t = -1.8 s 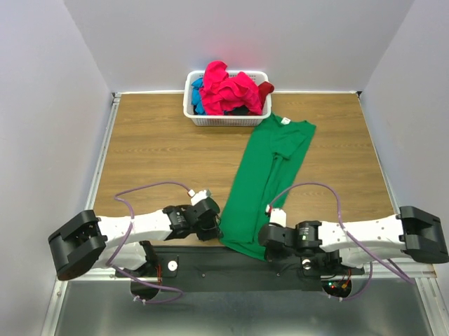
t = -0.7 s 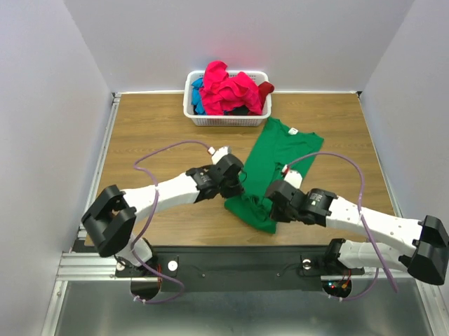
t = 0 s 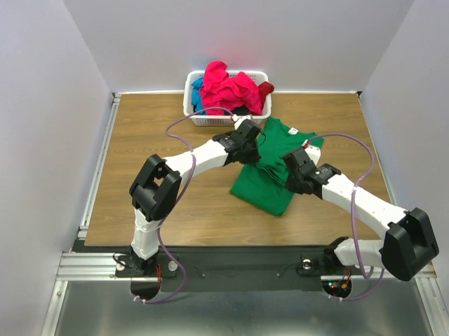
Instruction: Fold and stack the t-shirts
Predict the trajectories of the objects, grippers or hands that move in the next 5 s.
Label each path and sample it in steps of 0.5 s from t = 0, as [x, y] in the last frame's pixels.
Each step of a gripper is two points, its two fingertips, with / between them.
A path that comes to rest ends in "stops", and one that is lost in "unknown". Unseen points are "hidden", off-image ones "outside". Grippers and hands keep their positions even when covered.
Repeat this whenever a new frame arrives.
green t-shirt: [276, 166] [277, 165] [277, 165] [277, 165] [277, 166] [276, 170] [268, 182] [268, 171] [267, 161] stops
left gripper: [256, 164]/[260, 160] [260, 158]/[265, 155] [248, 162]/[262, 158] [238, 178]/[248, 175] [238, 190]/[242, 187] [235, 196]/[239, 193] [234, 212]/[237, 209] [241, 183]/[244, 180] [244, 150]/[248, 147] [251, 139]/[256, 135] [255, 136]/[264, 130]
right gripper: [286, 186]/[290, 189] [288, 182]/[292, 185] [282, 181]/[296, 187] [280, 197]/[294, 204] [279, 211]/[290, 217] [281, 216]/[286, 218] [284, 226]/[288, 228] [289, 197]/[293, 200] [293, 171]/[297, 175] [299, 159]/[303, 163] [300, 152]/[304, 156]

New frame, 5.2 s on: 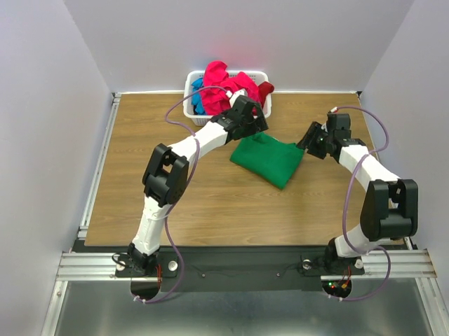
green t-shirt: [267, 158] [267, 157] [267, 156] [267, 156] [273, 156] [311, 154] [338, 151] [349, 149] stops
left gripper: [254, 136]/[267, 128] [239, 154]/[252, 147] [224, 172]/[237, 166] [211, 184]/[225, 177] [201, 191]/[215, 182] [199, 187]/[213, 179] [198, 177]/[213, 170] [193, 170]/[207, 163] [188, 171]/[202, 163] [174, 191]/[187, 181] [166, 199]/[178, 188]
right gripper: [298, 146]/[309, 153] [294, 156]/[306, 165] [290, 165]/[304, 176] [287, 169]/[297, 177] [293, 167]/[298, 171] [330, 153]/[335, 157] [349, 141]/[353, 143] [356, 135]/[362, 138] [343, 128]/[355, 129] [323, 169]/[336, 174] [320, 177]/[333, 186]

